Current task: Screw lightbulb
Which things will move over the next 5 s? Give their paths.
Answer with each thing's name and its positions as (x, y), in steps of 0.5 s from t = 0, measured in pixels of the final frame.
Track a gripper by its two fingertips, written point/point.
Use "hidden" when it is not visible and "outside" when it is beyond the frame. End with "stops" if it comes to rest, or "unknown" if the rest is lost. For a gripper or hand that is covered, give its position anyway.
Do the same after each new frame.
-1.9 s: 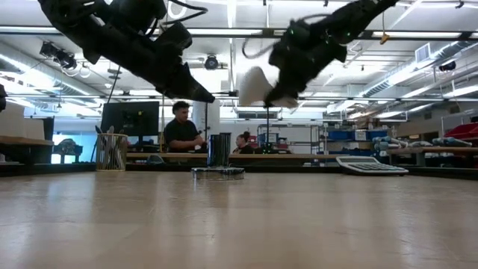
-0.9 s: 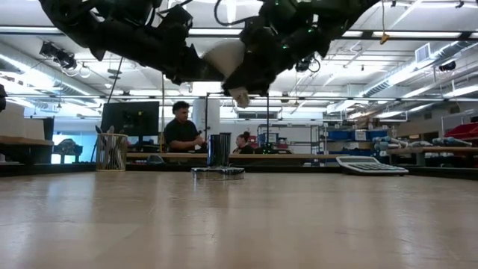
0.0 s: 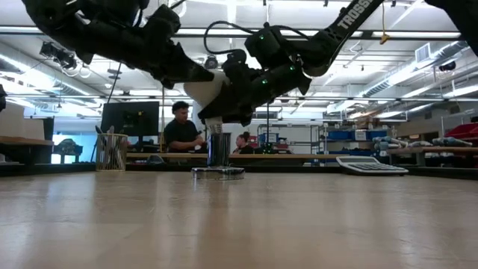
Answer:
white lightbulb: (208, 96) (208, 102) (218, 100) (221, 102) (223, 102) stops
robot's left gripper: (213, 77)/(213, 77) (214, 54)/(214, 54) (212, 65)/(212, 65) (211, 70)/(211, 70) (220, 80)/(220, 80) (221, 87)/(221, 87) stops
robot's right gripper: (199, 116)/(202, 121) (201, 122)/(203, 125) (208, 120)/(210, 123) (211, 121)/(213, 123) (211, 122)/(213, 124) (212, 122)/(214, 125) (211, 124)/(217, 129) (217, 121)/(222, 126) (248, 119)/(248, 123) (248, 71)/(248, 71) (230, 83)/(231, 83)

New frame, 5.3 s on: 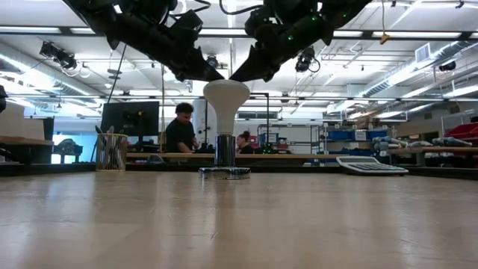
robot's left gripper: (222, 83)/(222, 83) (217, 60)/(217, 60) (218, 84)/(218, 84) (214, 92)/(214, 92) (208, 96)/(208, 96) (209, 87)/(209, 87) (219, 57)/(219, 57) (219, 79)/(219, 79) (220, 84)/(220, 84) (218, 87)/(218, 87) (216, 90)/(216, 90)
robot's right gripper: (232, 84)/(232, 84) (232, 85)/(232, 85) (231, 85)/(231, 85) (233, 87)/(233, 87) (231, 85)/(231, 85) (228, 81)/(228, 82) (228, 81)/(228, 81) (228, 80)/(228, 80) (228, 69)/(228, 70) (241, 94)/(241, 94) (241, 94)/(241, 94)

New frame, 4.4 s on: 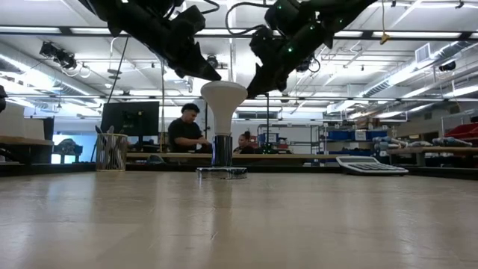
robot's right gripper: (244, 96)/(244, 96) (240, 93)/(240, 93) (243, 92)/(243, 92) (243, 88)/(243, 88) (239, 86)/(239, 87) (245, 89)/(245, 90) (244, 88)/(244, 88) (242, 86)/(242, 86) (240, 97)/(240, 97) (243, 98)/(243, 98) (237, 91)/(237, 92)

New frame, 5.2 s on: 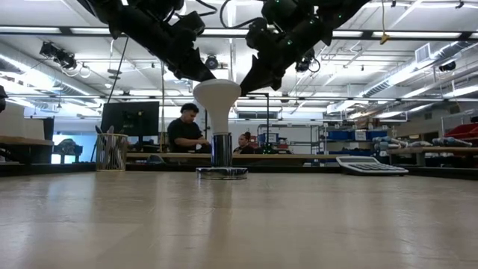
robot's left gripper: (216, 90)/(216, 90) (216, 90)/(216, 90) (218, 88)/(218, 88) (218, 88)/(218, 88) (218, 88)/(218, 88) (218, 89)/(218, 89) (218, 89)/(218, 89) (219, 87)/(219, 87) (221, 85)/(221, 85) (224, 78)/(224, 78) (223, 54)/(223, 54)
robot's right gripper: (237, 91)/(237, 91) (240, 80)/(240, 80) (237, 84)/(237, 85) (235, 83)/(235, 84) (237, 87)/(237, 88) (237, 87)/(237, 87) (238, 86)/(238, 86) (240, 72)/(240, 73) stops

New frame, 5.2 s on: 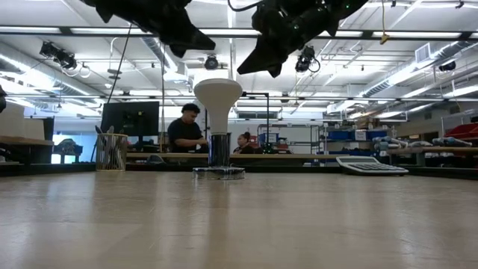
robot's left gripper: (213, 48)/(213, 48) (196, 76)/(196, 76) (198, 85)/(198, 85) (197, 90)/(197, 90) (195, 94)/(195, 94) (195, 97)/(195, 97) (196, 92)/(196, 92) (201, 97)/(201, 97) (200, 98)/(200, 98) (196, 103)/(196, 103) (182, 97)/(182, 97)
robot's right gripper: (238, 70)/(238, 70) (233, 64)/(233, 64) (231, 75)/(231, 75) (234, 80)/(234, 80) (232, 81)/(232, 81) (228, 78)/(228, 78) (226, 77)/(227, 77) (230, 86)/(230, 86) (232, 88)/(232, 88) (229, 80)/(229, 80) (227, 78)/(227, 78)

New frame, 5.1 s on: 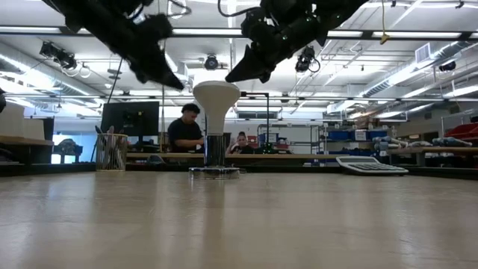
robot's left gripper: (183, 89)/(183, 89) (203, 88)/(203, 88) (199, 96)/(199, 96) (197, 101)/(197, 101) (185, 107)/(185, 107) (200, 81)/(200, 81) (203, 92)/(203, 92) (198, 100)/(198, 100) (195, 106)/(195, 106) (188, 93)/(188, 93) (201, 82)/(201, 82)

